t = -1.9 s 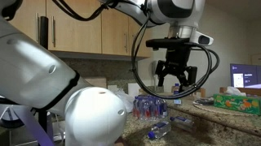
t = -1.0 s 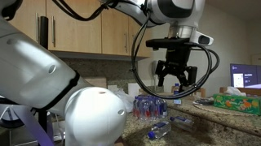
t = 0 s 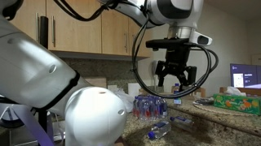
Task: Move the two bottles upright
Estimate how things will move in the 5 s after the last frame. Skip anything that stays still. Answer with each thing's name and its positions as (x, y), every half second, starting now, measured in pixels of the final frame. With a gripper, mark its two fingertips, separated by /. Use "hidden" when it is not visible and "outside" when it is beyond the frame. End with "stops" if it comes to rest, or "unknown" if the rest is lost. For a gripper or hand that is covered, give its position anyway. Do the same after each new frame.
clear water bottle with blue cap: (159, 130) (159, 130) (159, 130) (159, 130) (159, 130) (159, 130) (159, 130) (159, 129) (159, 126) (160, 122) (162, 119)
gripper: (180, 95)/(161, 87) (181, 96)/(164, 89) (179, 101)/(163, 96) (173, 108)/(158, 103) (168, 121)/(153, 115) (163, 138)/(149, 131) (154, 140)/(144, 135) (152, 138)/(148, 136) (153, 136)/(153, 136) (150, 128)/(150, 128) (153, 120)/(153, 120)

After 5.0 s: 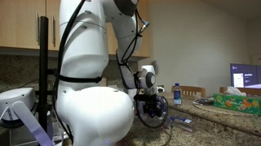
clear water bottle with blue cap: (162, 119) (166, 117) (170, 115) (172, 115) stops
gripper: (153, 120)/(153, 120) (157, 114)/(156, 114) (160, 112)/(160, 112) (164, 111)/(164, 111) (165, 110)/(164, 110) (166, 111)/(163, 110) (166, 111)/(162, 109) (170, 107)/(161, 104) (182, 100)/(171, 98) (186, 107)/(176, 103) (189, 110)/(178, 106)

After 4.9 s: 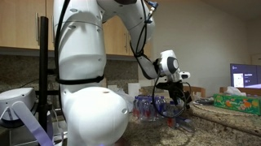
gripper: (188, 108)/(177, 105) (189, 112)/(178, 108) (189, 122)/(179, 117) (187, 128)/(178, 122) (187, 132)/(178, 125) (189, 132)/(179, 126) (199, 125)/(188, 119) (203, 122)/(190, 117) (202, 122)/(189, 117) (193, 128)/(181, 123) (193, 137)/(183, 132)

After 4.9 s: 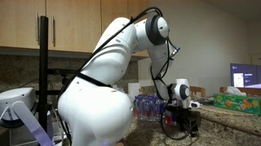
clear water bottle with blue cap: (172, 115) (171, 114) (170, 114) (169, 113) (167, 113) (162, 110) stops
clear water bottle with blue cap: (183, 124) (183, 124) (183, 124) (183, 124) (183, 123) (184, 123) (185, 123) (187, 122) (192, 124) (199, 127) (206, 130)
gripper: (193, 137)/(183, 132) (192, 135)/(182, 130) (191, 132)/(182, 128) (191, 133)/(182, 130) (183, 130)/(175, 127) (174, 126)/(166, 123) (179, 122)/(172, 118) (180, 120)/(174, 116) (184, 122)/(179, 118) (188, 127)/(183, 123) (192, 126)/(187, 122)

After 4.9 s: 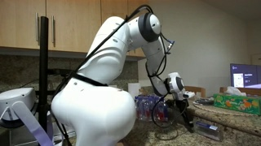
gripper: (192, 127)/(187, 123) (190, 122)/(187, 117) (192, 126)/(189, 119) (189, 131)/(187, 121) (188, 131)/(186, 121) (190, 130)/(189, 120) (191, 132)/(191, 122) (192, 134)/(191, 125) (191, 135)/(191, 127) (192, 135)/(191, 131) (189, 136)/(189, 133)

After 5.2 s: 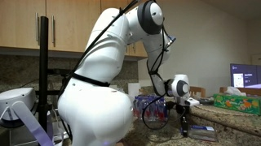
clear water bottle with blue cap: (200, 133) (189, 124) (184, 123) (176, 123) (167, 108) (172, 111) (177, 115) (181, 118) (184, 117) (186, 115) (187, 115)
gripper: (185, 136)/(185, 133) (175, 125)/(173, 123) (173, 124)/(171, 122) (163, 123)/(160, 121) (155, 102)/(154, 100) (158, 103)/(158, 101) (163, 105)/(164, 103) (170, 108)/(172, 105) (173, 106)/(176, 104) (175, 103)/(178, 101) (175, 103)/(179, 101)

